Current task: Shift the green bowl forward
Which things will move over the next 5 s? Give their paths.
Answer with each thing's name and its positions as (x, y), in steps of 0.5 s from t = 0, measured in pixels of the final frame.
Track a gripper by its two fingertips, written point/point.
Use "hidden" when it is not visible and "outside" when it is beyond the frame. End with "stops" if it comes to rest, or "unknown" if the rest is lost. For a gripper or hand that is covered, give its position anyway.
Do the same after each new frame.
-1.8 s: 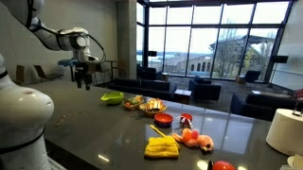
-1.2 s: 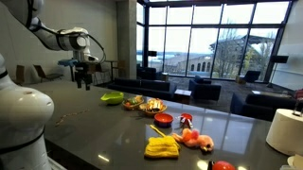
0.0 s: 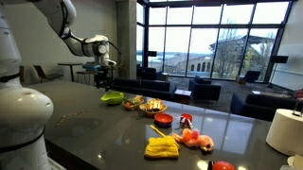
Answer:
gripper: (107, 91)/(99, 89) (118, 92)/(110, 90) (124, 94)/(116, 91) (126, 97)/(119, 95) (124, 95)/(117, 93) (122, 96)/(115, 93) (123, 98)/(116, 96) stops

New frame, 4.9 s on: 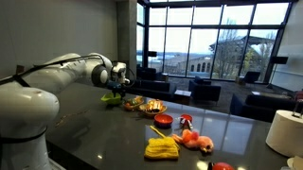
green bowl: (113, 98) (112, 99) (110, 98) (108, 98) (106, 98) (104, 97) (102, 96) (102, 96) (102, 97) (100, 100) (98, 103)
gripper: (121, 100)/(115, 97) (119, 101)/(115, 99) (116, 100)/(116, 100) (116, 100)/(115, 100) (114, 100)/(113, 100) (111, 99)/(111, 99) (109, 97)/(109, 97) (109, 97)/(109, 96) (109, 98)/(109, 98) (107, 100)/(107, 100) (105, 103)/(104, 103)

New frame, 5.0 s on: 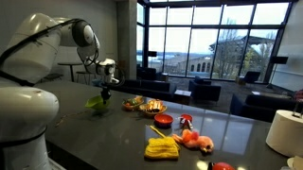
green bowl: (98, 103) (100, 105) (99, 107) (97, 107) (98, 106) (99, 105) (101, 104) (107, 106) (110, 107) stops
gripper: (105, 103)/(104, 103) (106, 107)/(106, 107) (105, 110)/(104, 110) (100, 111)/(100, 111) (98, 111)/(98, 111) (96, 110)/(96, 110) (99, 109)/(99, 108) (106, 111)/(106, 110) (109, 113)/(109, 112) (107, 113)/(107, 113) (107, 115)/(107, 114)

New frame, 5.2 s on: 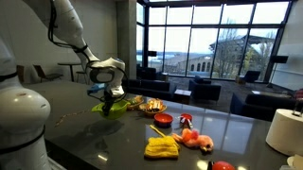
green bowl: (112, 110) (111, 111) (110, 114) (110, 118) stops
gripper: (107, 116)/(107, 115) (106, 117)/(106, 116) (105, 119)/(105, 119) (103, 125)/(104, 124) (104, 127)/(105, 127) (106, 126)/(107, 125) (104, 125)/(108, 119) (95, 124)/(99, 116) (94, 121)/(97, 114) (104, 113)/(103, 108) (108, 104)/(103, 101)

